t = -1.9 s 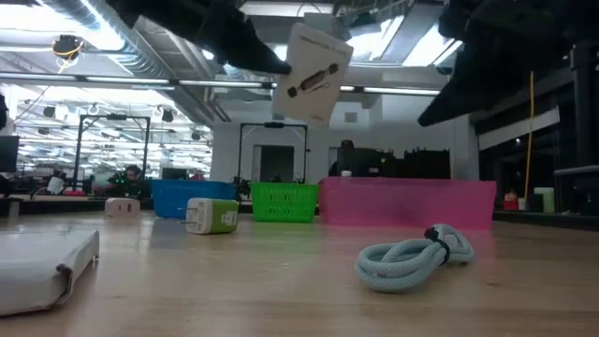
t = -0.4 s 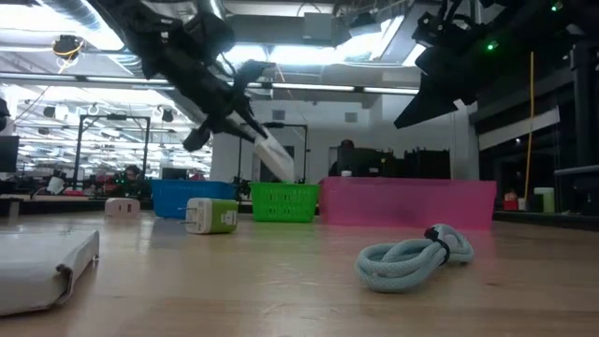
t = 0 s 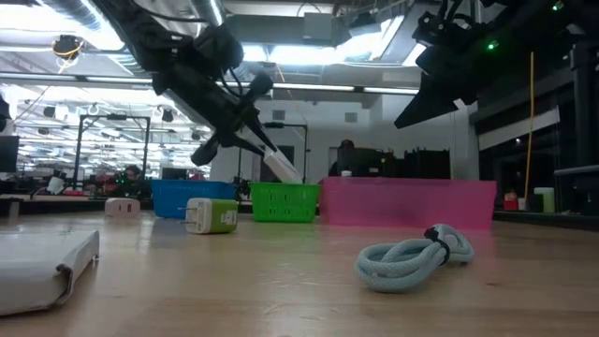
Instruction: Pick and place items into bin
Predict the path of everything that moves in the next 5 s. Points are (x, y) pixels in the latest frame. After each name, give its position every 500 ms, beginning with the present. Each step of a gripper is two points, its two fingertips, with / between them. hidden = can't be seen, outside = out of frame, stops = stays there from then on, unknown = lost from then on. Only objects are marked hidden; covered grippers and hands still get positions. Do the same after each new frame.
robot's left gripper: (271, 156)/(275, 152) (269, 159)/(275, 153) (269, 159)/(275, 152) (268, 160)/(275, 152) (268, 161)/(277, 150) (291, 95)/(292, 89) (258, 60)/(257, 60) (215, 99)/(215, 99) (153, 141)/(153, 141) (145, 111)/(145, 111) (148, 112)/(147, 112)

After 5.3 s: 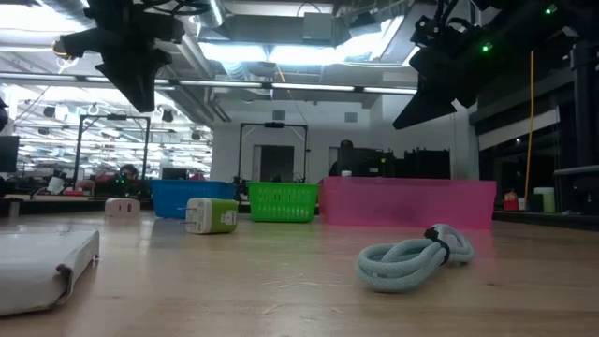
pale pink charger: (123, 208) (123, 208) (123, 208) (123, 208) (123, 208) (134, 207) (136, 207) (136, 208) (133, 208) (139, 182) (148, 150)
robot's left gripper: (151, 112)/(145, 112) (128, 133)/(111, 136) (127, 152)/(108, 160) (128, 169)/(105, 179) (130, 190)/(106, 197) (141, 201)/(118, 209) (141, 207)/(118, 213) (135, 211)/(113, 216) (134, 211)/(114, 215) (133, 191)/(114, 194) (138, 160)/(123, 165)
robot's right gripper: (396, 135)/(396, 135) (395, 140)/(395, 140) (384, 138)/(384, 138) stops

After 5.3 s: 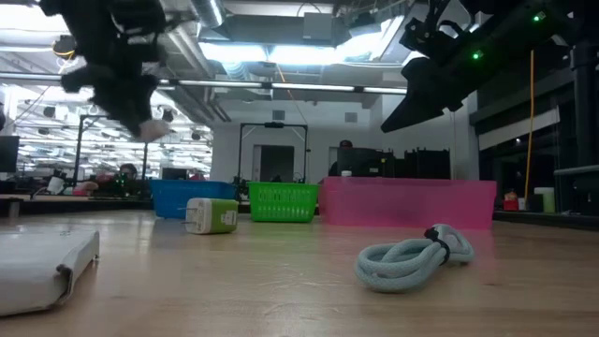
pale pink charger: (153, 130) (190, 74) (204, 77) (207, 84) (201, 136) (200, 154) (198, 173) hidden hidden hidden hidden
robot's left gripper: (151, 132)/(140, 135) (188, 78)/(182, 75) (202, 80)/(196, 77) (201, 90)/(200, 89) (198, 138)/(197, 142) (194, 165)/(193, 171) (193, 177)/(192, 186) (193, 177)/(192, 187) (211, 150)/(210, 156) (219, 73)/(215, 69) (188, 92)/(187, 91)
robot's right gripper: (384, 138)/(384, 138) (383, 137)/(383, 137) (380, 133)/(380, 133) (380, 133)/(380, 133) (380, 133)/(380, 133) (380, 132)/(380, 132) (379, 132)/(379, 132) (379, 132)/(379, 132) (379, 132)/(379, 132) (378, 133)/(378, 133) (364, 119)/(364, 119)

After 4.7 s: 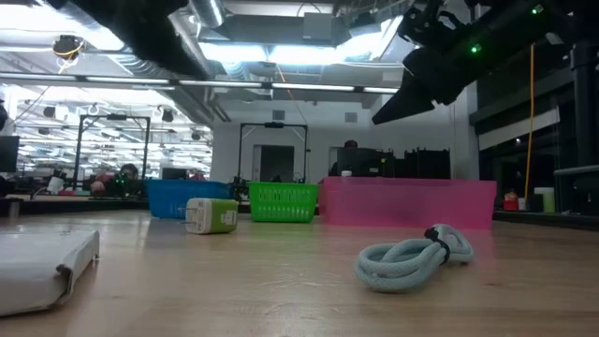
red coiled cable: hidden hidden hidden hidden hidden hidden hidden hidden hidden (14, 7) (59, 52)
robot's left gripper: (206, 79)/(204, 77) (178, 81)/(178, 81) (141, 79)/(140, 79) outside outside outside outside outside outside outside (64, 52)/(64, 51)
robot's right gripper: (374, 129)/(374, 129) (362, 116)/(362, 116) (362, 116)/(362, 116) (363, 117)/(363, 117) (367, 116)/(367, 116) (365, 116)/(365, 116) (365, 116)/(365, 116) (365, 116)/(365, 116) (366, 118)/(366, 118) (366, 114)/(366, 114) (371, 76)/(371, 76)

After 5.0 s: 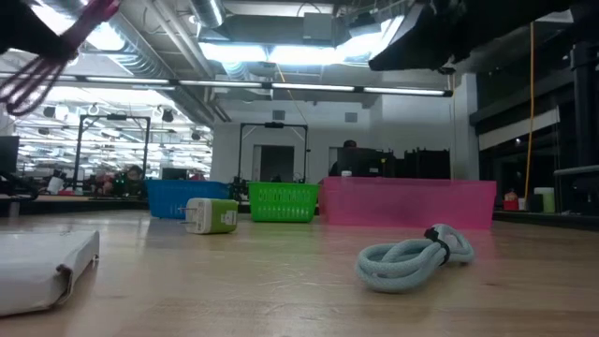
red coiled cable: (59, 52) (104, 39) (167, 40) (230, 41) (293, 42) (313, 41) (322, 49) (326, 53) (361, 99) (385, 136) (394, 157)
robot's left gripper: (64, 52)/(64, 51) (118, 31)/(117, 31) (213, 7)/(212, 7) (257, 15)/(257, 15) (298, 38)/(298, 37) (322, 39)/(322, 39) (325, 45)/(325, 44) (311, 57)/(309, 55) (265, 67)/(265, 67) (260, 74)/(260, 74) (257, 82)/(257, 82)
robot's right gripper: (371, 76)/(371, 76) (369, 71)/(369, 71) (358, 21)/(358, 22) (336, 4)/(335, 15) (318, 13)/(318, 26) (313, 19)/(313, 31) (313, 31)/(313, 31) (317, 45)/(317, 45) (351, 99)/(351, 99) (374, 138)/(374, 138) (383, 166)/(383, 166)

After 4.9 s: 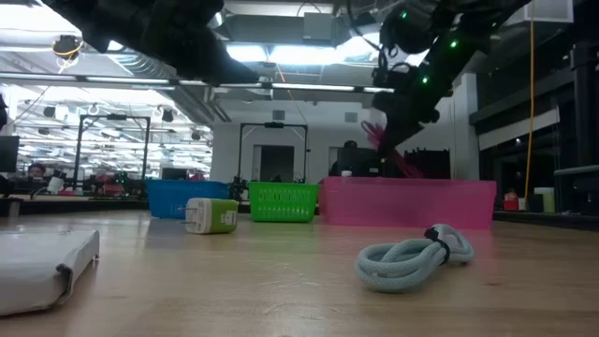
red coiled cable: (393, 154) (397, 168) hidden hidden hidden hidden hidden hidden hidden hidden hidden
light blue braided cable: (414, 259) (414, 259) (414, 259) (414, 259) (414, 259) (414, 259) (414, 259) (414, 259) (414, 258) (416, 252) (417, 245)
robot's left gripper: (258, 79)/(258, 79) (256, 84)/(256, 84) (255, 84)/(255, 84) (255, 84)/(255, 84) (255, 85)/(255, 84) (251, 78)/(251, 78) (238, 56)/(237, 55) (229, 48)/(229, 48) stops
robot's right gripper: (381, 157)/(381, 157) (388, 180)/(388, 180) (387, 181)/(390, 180) (373, 164)/(376, 163) (356, 133)/(356, 134) (373, 128)/(367, 129) (406, 137)/(394, 140) (436, 192)/(389, 185) (457, 291)/(407, 268) (455, 322)/(428, 308) (417, 272)/(414, 272)

